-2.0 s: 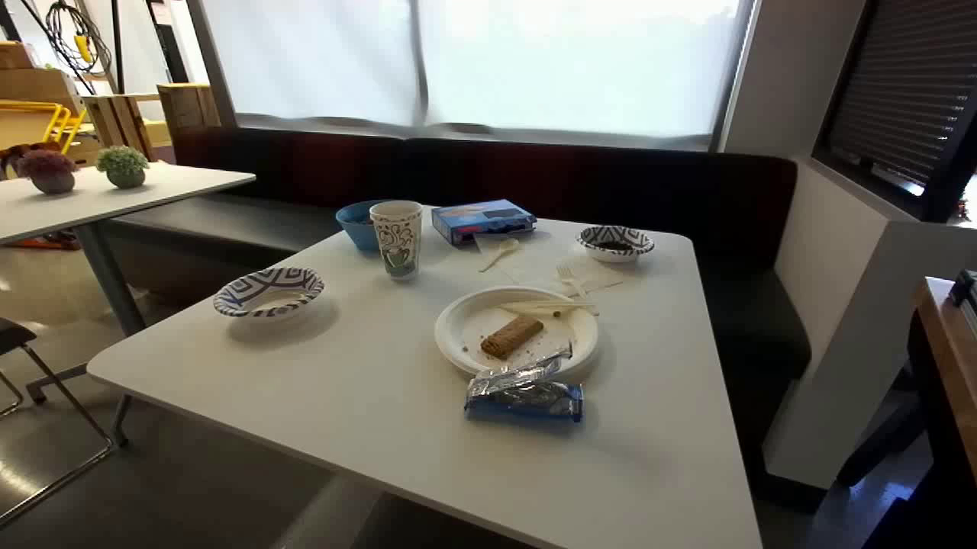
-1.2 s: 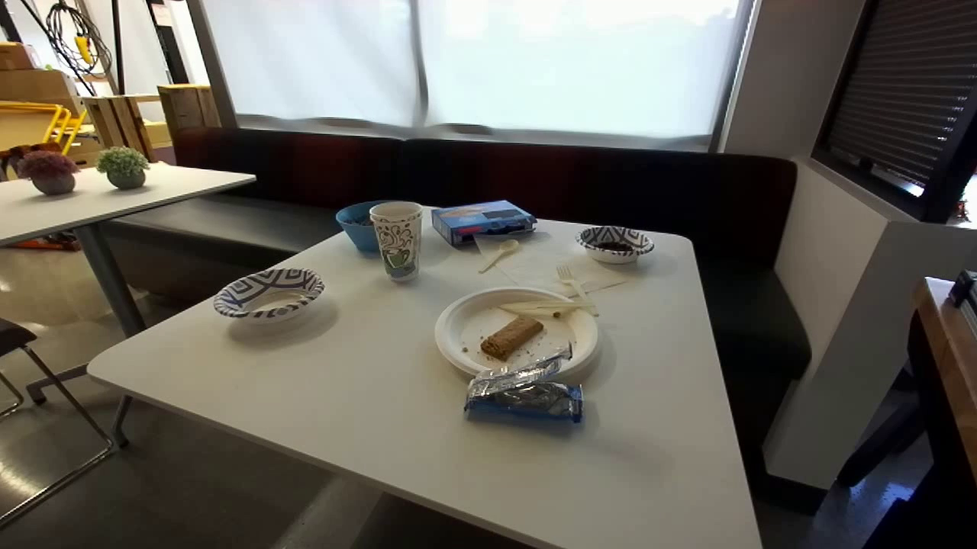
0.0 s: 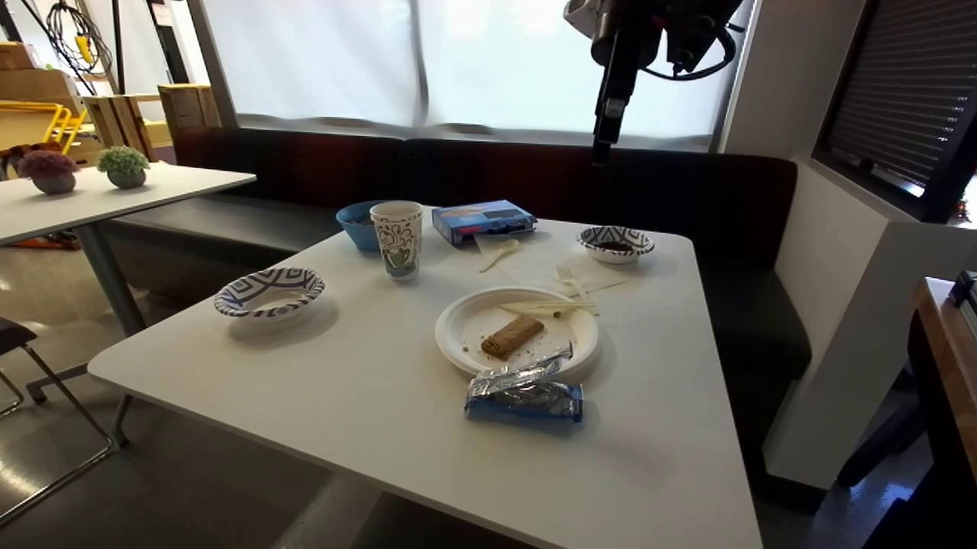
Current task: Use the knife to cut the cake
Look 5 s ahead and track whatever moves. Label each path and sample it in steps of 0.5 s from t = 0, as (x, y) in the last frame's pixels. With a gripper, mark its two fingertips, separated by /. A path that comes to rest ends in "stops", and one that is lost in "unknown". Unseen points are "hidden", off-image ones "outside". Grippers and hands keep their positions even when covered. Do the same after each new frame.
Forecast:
gripper: (598, 166)/(608, 145) (594, 158)/(603, 136) (586, 205)/(591, 188) (559, 250)/(559, 239) (550, 285)/(548, 278) (550, 298)/(546, 293) (546, 301)/(539, 296) (547, 305)/(540, 302) (548, 306)/(540, 302) (550, 308)/(541, 304) (553, 314)/(544, 309)

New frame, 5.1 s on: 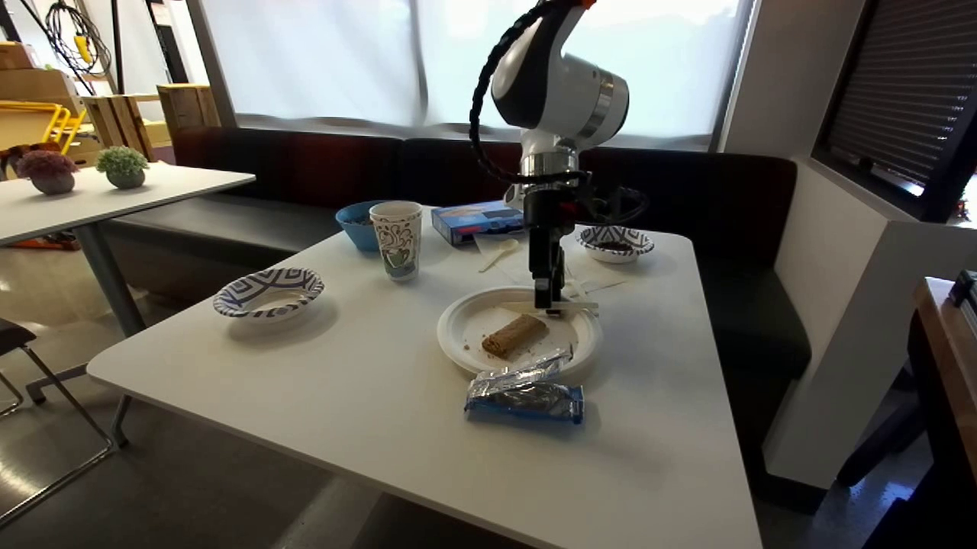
white plastic knife: (548, 307) (548, 307) (548, 308) (548, 310) (549, 311) (550, 313) (561, 300) (574, 286) (584, 283) (579, 293) (559, 312)
gripper: (554, 315)/(546, 310) (553, 315)/(545, 310) (552, 316)/(545, 312) (553, 318)/(547, 316) (555, 319)/(549, 317) (557, 319)/(555, 319) (556, 318)/(556, 318) (576, 294)/(576, 295) (592, 290)/(591, 291) (587, 301)/(586, 303) (566, 320)/(564, 322)

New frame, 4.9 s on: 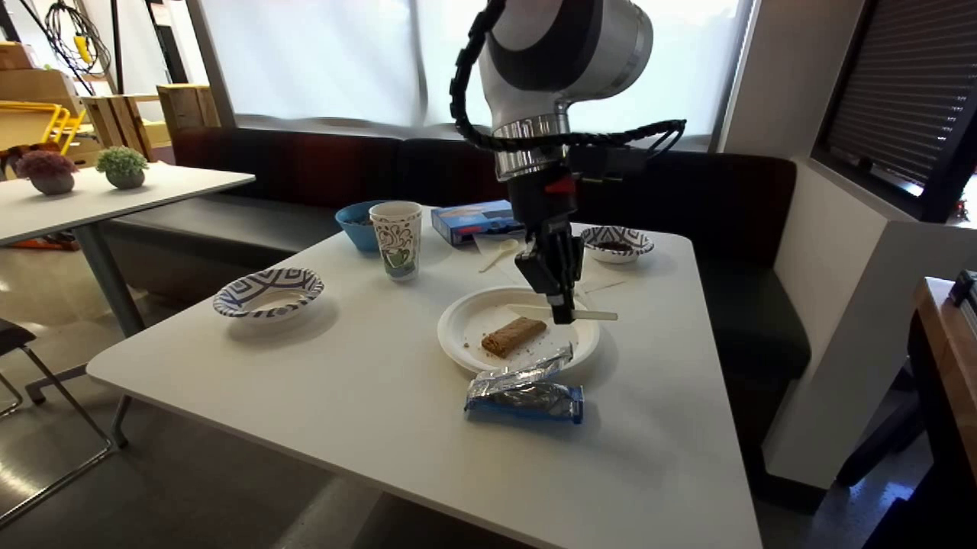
white plastic knife: (559, 313) (559, 311) (559, 310) (562, 315) (560, 320) (562, 317) (565, 315) (567, 314) (571, 316) (575, 320) (576, 325)
gripper: (566, 320)/(565, 322) (564, 321)/(562, 323) (564, 317)/(562, 318) (568, 325)/(566, 327) (566, 327)/(564, 328) (569, 323)/(567, 324) (571, 320)/(569, 322) (572, 319)/(571, 321) (576, 322)/(574, 324) (581, 327)/(579, 329) (582, 331)/(581, 333)

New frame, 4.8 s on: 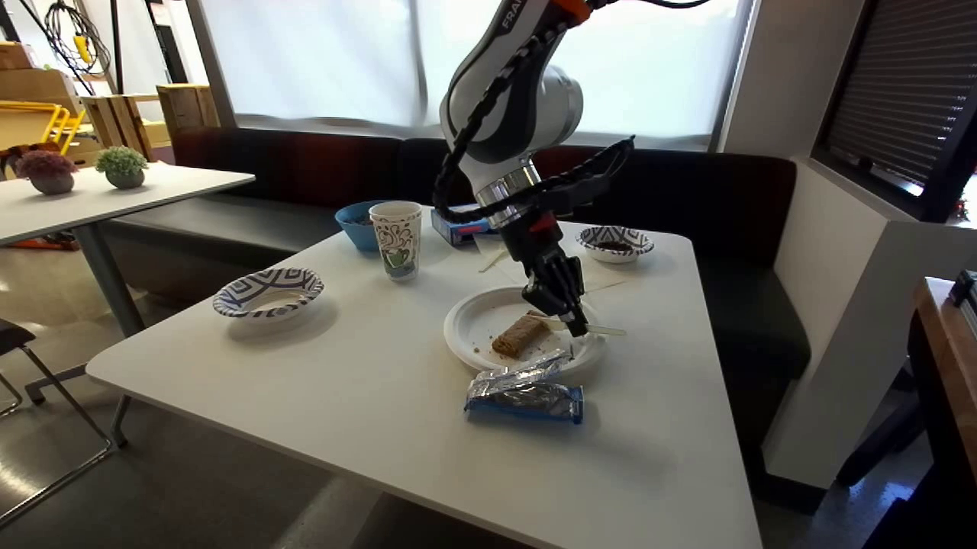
white plastic knife: (577, 325) (574, 325) (563, 311) (570, 297) (574, 285) (567, 273) (557, 261) (549, 266) (548, 273) stops
gripper: (582, 331)/(581, 333) (579, 331)/(578, 332) (569, 317)/(568, 318) (580, 303)/(579, 305) (582, 288)/(581, 289) (573, 279)/(571, 280) (563, 261)/(561, 262) (549, 272)/(547, 272) (552, 277)/(550, 277) (561, 274)/(545, 278) (560, 247)/(527, 262)

